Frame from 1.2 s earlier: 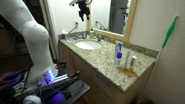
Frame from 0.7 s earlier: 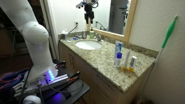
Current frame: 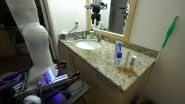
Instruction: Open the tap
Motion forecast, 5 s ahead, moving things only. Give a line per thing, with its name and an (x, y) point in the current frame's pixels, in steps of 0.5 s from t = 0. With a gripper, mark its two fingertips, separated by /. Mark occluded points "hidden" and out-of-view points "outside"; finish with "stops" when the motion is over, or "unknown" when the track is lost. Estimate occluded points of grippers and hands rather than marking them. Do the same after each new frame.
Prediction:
black two-finger gripper: (93, 24)/(97, 25) (93, 24)/(98, 25) (93, 26)/(98, 27) (93, 31)/(98, 32) (94, 32)/(98, 34) (94, 34)/(98, 35) (95, 34)/(98, 35) (96, 34)/(98, 35) (96, 32)/(98, 33) (96, 29)/(97, 29) (96, 25)/(97, 25)

